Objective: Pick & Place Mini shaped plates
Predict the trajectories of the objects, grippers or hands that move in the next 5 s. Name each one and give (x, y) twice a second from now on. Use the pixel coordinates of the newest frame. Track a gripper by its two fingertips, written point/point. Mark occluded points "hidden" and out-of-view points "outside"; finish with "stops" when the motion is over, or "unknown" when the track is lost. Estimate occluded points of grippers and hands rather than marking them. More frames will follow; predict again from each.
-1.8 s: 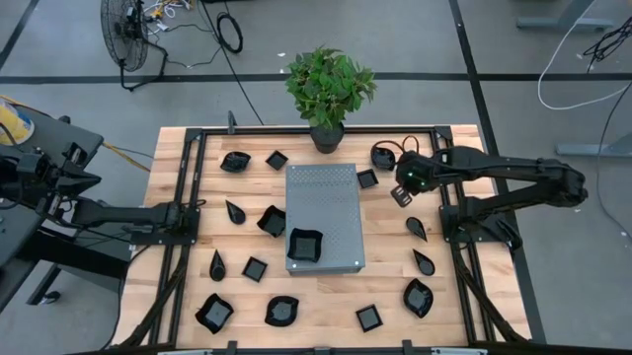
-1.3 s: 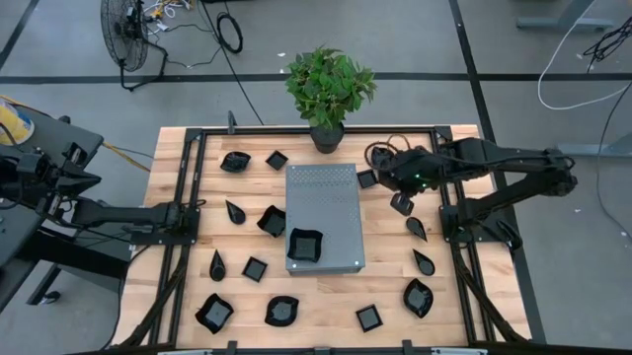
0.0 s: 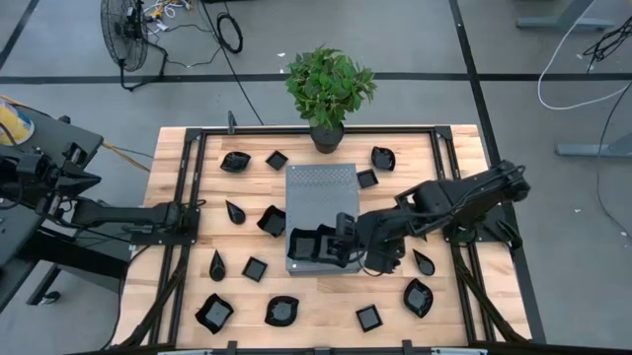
robot's right gripper: (349, 247)/(349, 247) (330, 249)/(330, 249) (321, 243)/(321, 243) (321, 244)/(321, 244) (324, 245)/(324, 245) (319, 246)/(317, 245) (320, 244)/(317, 243) (334, 241)/(332, 238) (363, 239)/(361, 235) (390, 244)/(387, 239) (395, 255)/(389, 245)

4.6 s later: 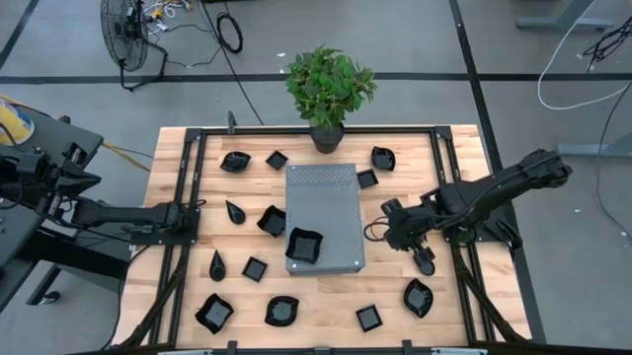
robot's right gripper: (392, 246)/(389, 240) (397, 258)/(390, 248) (399, 271)/(391, 262) (409, 289)/(399, 281) (411, 295)/(400, 290) (412, 297)/(401, 292) (416, 293)/(405, 288) (414, 293)/(406, 289) (410, 292)/(408, 291) stops

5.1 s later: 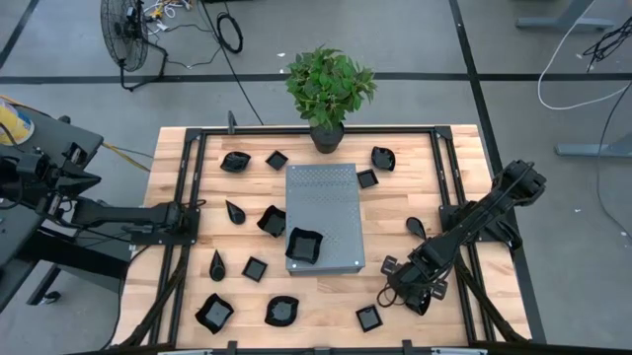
black leaf-shaped plate: (417, 297) (413, 297) (413, 297) (413, 297) (413, 297) (413, 297) (412, 297) (412, 297) (412, 297) (414, 295) (404, 284)
robot's right gripper: (406, 289)/(405, 289) (403, 287)/(403, 287) (401, 293)/(396, 290) (402, 293)/(393, 290) (403, 294)/(395, 291) (403, 293)/(396, 291) (402, 292)/(397, 290) (400, 292)/(400, 292) (400, 293)/(400, 293) (403, 291)/(403, 291) (398, 273)/(398, 273)

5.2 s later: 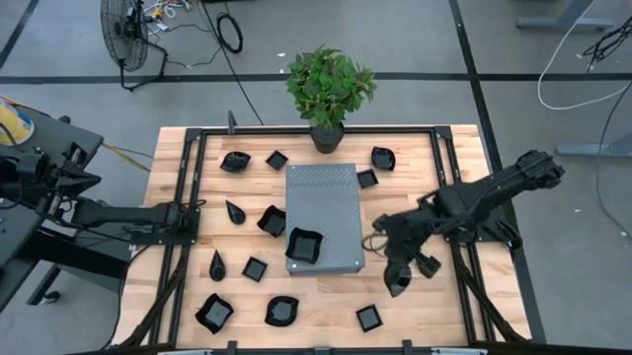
black leaf-shaped plate: (397, 277) (374, 248) (357, 243) (351, 245) (348, 246) stops
robot's right gripper: (390, 262)/(390, 262) (370, 234)/(370, 234) (352, 229)/(352, 229) (345, 231)/(345, 231) (343, 231)/(343, 231) (343, 231)/(343, 231) (341, 232)/(340, 231) (342, 232)/(340, 231) (343, 231)/(343, 229) (353, 222)/(349, 214) (366, 203)/(365, 191)

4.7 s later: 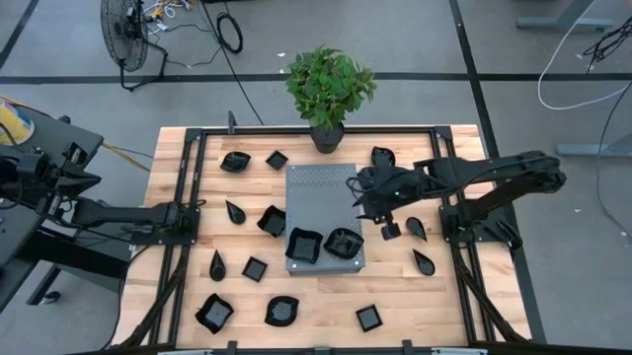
robot's right gripper: (358, 216)/(355, 205) (368, 198)/(369, 186) (376, 181)/(382, 172) (377, 177)/(383, 170) (374, 179)/(382, 173) (374, 180)/(381, 174) (379, 187)/(388, 184) (385, 167)/(394, 165) (392, 154)/(402, 153) (392, 157)/(401, 156) (389, 160)/(398, 159)

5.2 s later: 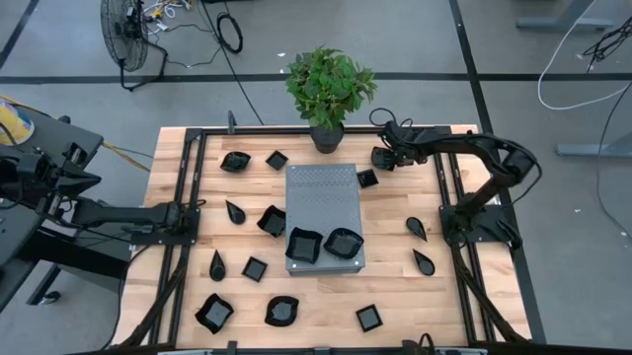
black leaf-shaped plate: (383, 159) (383, 159) (383, 159) (383, 159) (383, 159) (382, 158) (380, 155) (380, 154) (373, 188) (366, 204) (356, 225)
robot's right gripper: (387, 160)/(397, 160) (389, 161)/(395, 161) (390, 161)/(393, 161) (391, 160)/(393, 160) (390, 161)/(392, 161) (389, 160)/(391, 160) (389, 155)/(389, 155) (391, 150)/(391, 150) (380, 179)/(380, 179) (370, 198)/(370, 198) (358, 222)/(358, 222)

